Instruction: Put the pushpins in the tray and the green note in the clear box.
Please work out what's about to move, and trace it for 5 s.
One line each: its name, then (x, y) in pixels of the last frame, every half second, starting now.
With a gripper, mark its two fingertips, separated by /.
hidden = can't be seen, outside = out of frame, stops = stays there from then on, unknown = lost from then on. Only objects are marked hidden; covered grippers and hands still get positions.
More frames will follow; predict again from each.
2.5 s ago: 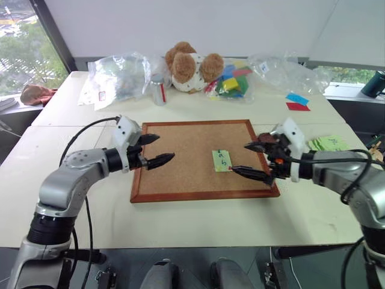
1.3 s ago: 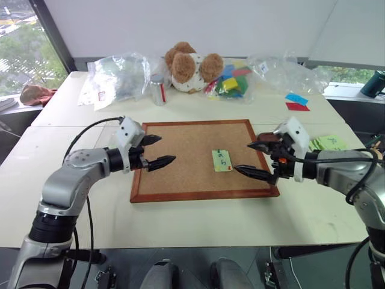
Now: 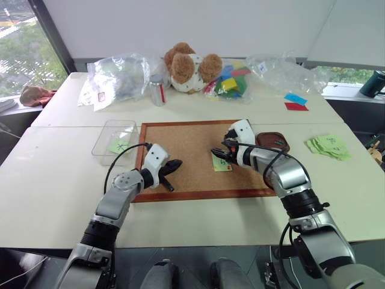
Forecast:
right gripper: (211, 150)/(221, 143) (214, 149)/(216, 147) (224, 140)/(226, 139) (253, 125)/(256, 123) (255, 130)/(259, 129) (256, 136)/(262, 134) (246, 137)/(257, 136) (221, 164)/(238, 154) (223, 168)/(230, 164) (226, 163)/(227, 161) (228, 154)/(229, 152)

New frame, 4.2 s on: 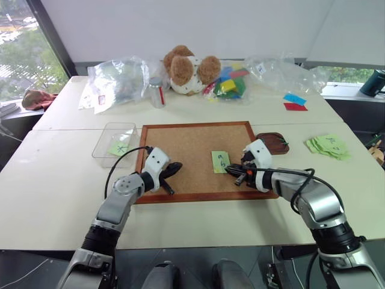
right gripper: (224, 169)/(226, 167) (226, 159)/(228, 157) (228, 150)/(230, 148) (247, 138)/(249, 136) (267, 136)/(269, 134) (261, 140)/(267, 137) (241, 147)/(251, 141) (214, 166)/(224, 157) (211, 170)/(216, 165) stops

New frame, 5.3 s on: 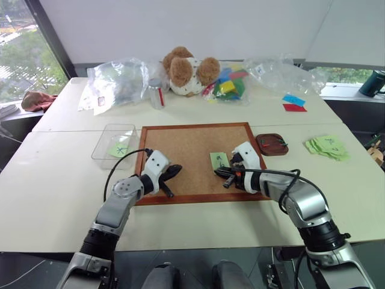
right gripper: (214, 172)/(215, 170) (214, 161)/(215, 159) (226, 153)/(227, 152) (251, 142)/(252, 140) (267, 142)/(270, 140) (267, 138)/(274, 137) (245, 146)/(260, 143) (219, 163)/(236, 152) (212, 168)/(225, 157) (211, 169)/(220, 160) (212, 169)/(224, 158)

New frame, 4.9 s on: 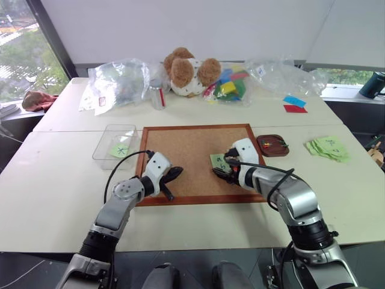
green note marked a b: (221, 164) (221, 164) (220, 164) (224, 164) (226, 164) (220, 161) (215, 155) (210, 149) (203, 146) (195, 142) (186, 137)
left gripper: (183, 169)/(183, 167) (183, 169)/(183, 167) (184, 170)/(183, 168) (184, 170)/(183, 168) (185, 170)/(184, 168) (191, 165)/(187, 160) (203, 160)/(195, 149) (215, 155)/(202, 138) (208, 148)/(198, 137) (196, 141)/(191, 134) (185, 134)/(184, 132)
right gripper: (212, 169)/(224, 158) (212, 170)/(226, 158) (215, 173)/(229, 160) (220, 171)/(225, 167) (221, 171)/(223, 170) (217, 169)/(219, 167) (212, 162)/(214, 160) (207, 156)/(209, 154) (208, 156)/(214, 148) (210, 156)/(220, 140) (212, 156)/(227, 133)

